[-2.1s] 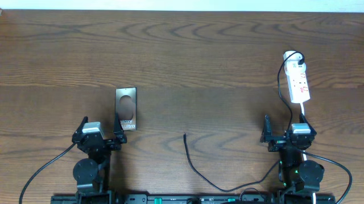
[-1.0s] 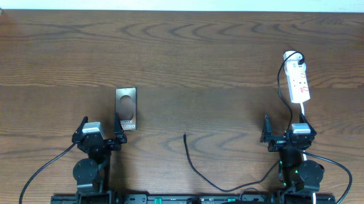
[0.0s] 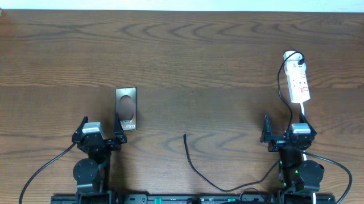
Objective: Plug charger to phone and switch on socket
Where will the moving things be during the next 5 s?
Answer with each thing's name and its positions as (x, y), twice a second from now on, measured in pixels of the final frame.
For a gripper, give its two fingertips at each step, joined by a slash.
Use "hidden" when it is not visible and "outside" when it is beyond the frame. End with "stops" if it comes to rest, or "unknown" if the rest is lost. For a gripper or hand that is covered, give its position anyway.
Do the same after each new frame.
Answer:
robot's left gripper: (88, 117)/(116, 115) (88, 117)/(116, 115) (88, 117)/(116, 115) (87, 117)/(116, 114) (76, 107)/(109, 104) (78, 80)/(110, 78) (91, 89)/(118, 86) (94, 94)/(123, 90) (108, 99)/(136, 98) (108, 105)/(135, 103) (109, 108)/(136, 106)

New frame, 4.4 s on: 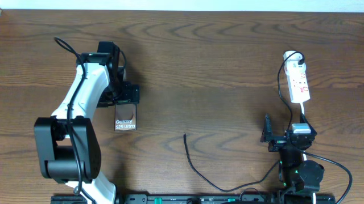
robot's left gripper: (108, 105)/(135, 103) (109, 107)/(135, 105) (111, 111)/(137, 109) stops

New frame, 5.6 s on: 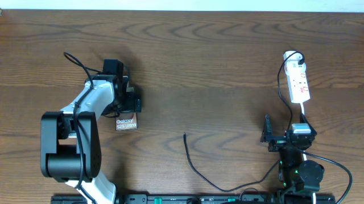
Galaxy smartphone: (125, 108) (125, 108) (125, 108) (125, 108) (125, 108) (125, 108) (125, 107) (128, 101) (145, 96) (161, 85) (166, 75)
robot's left gripper: (113, 110)/(137, 109) (114, 110)/(136, 109) (114, 109)/(136, 108) (115, 109)/(136, 108) (115, 109)/(135, 108) (115, 109)/(135, 108) (115, 109)/(135, 108) (116, 99)/(136, 98) (139, 99)/(155, 93) (160, 89)/(167, 73) (169, 84)/(169, 61)

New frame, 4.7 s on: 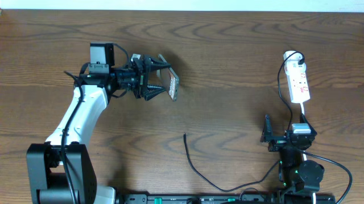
Galaxy smartphone: (167, 78) (165, 74) (161, 71) (161, 71) (159, 75) (158, 78) (150, 88) (148, 90) (153, 92) (160, 96) (168, 99)
robot's left gripper: (166, 86)/(169, 66) (165, 83)/(164, 59) (162, 82)/(159, 57) (162, 82)/(159, 57) (162, 82)/(159, 57) (157, 88)/(158, 66) (150, 99)/(154, 78) (150, 99)/(154, 78) (151, 100)/(155, 79) (155, 105)/(161, 84) (165, 110)/(171, 89)
robot's right gripper: (267, 116)/(299, 115) (267, 116)/(299, 115) (267, 116)/(299, 115) (267, 116)/(299, 115) (267, 116)/(299, 115) (267, 116)/(299, 115) (267, 116)/(299, 115) (271, 110)/(301, 106) (238, 77)/(250, 75) (204, 89)/(213, 91) (180, 101)/(193, 101)

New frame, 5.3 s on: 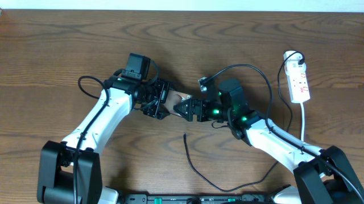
Galaxy smartphone: (174, 102) (177, 104) (177, 104) (193, 95) (208, 87) (189, 65) (174, 68) (170, 70) (171, 67) (166, 66) (135, 65)
robot's left gripper: (169, 111)/(175, 91) (174, 113)/(180, 93) (174, 113)/(180, 92) (174, 114)/(181, 90) (175, 97)/(184, 73) (165, 65)/(168, 42) (161, 59)/(164, 37) (161, 57)/(165, 41) (166, 55)/(169, 46) (167, 51)/(167, 50) (148, 47)/(148, 46)
robot's right gripper: (175, 107)/(189, 107) (179, 104)/(188, 106) (181, 104)/(185, 105) (183, 105)/(183, 105) (209, 86)/(209, 86) (196, 66)/(196, 66) (181, 72)/(181, 72) (175, 73)/(175, 73) (176, 70)/(176, 70) (176, 69)/(176, 69) (184, 57)/(179, 78)

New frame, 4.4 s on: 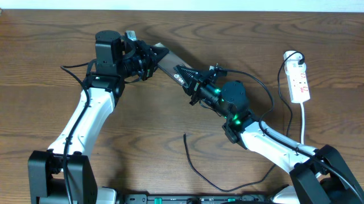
Galaxy smartphone: (172, 66) (142, 65) (111, 65) (97, 69) stops
black charger cable: (276, 163) (276, 163) (276, 163) (276, 163) (276, 163) (276, 163) (276, 163) (276, 163) (276, 163) (271, 160) (263, 156)
robot's left gripper: (167, 51)/(167, 50) (156, 49)/(157, 47) (106, 48)/(106, 47) (92, 52)/(91, 51) stops
robot's right gripper: (176, 69)/(176, 69) (181, 57)/(174, 80) (185, 74)/(190, 86) (174, 128)/(196, 136) (177, 144)/(204, 145) (175, 142)/(200, 144) (180, 143)/(195, 144) (184, 143)/(191, 143) (183, 141)/(190, 142) (187, 140)/(187, 140) (164, 125)/(164, 125)

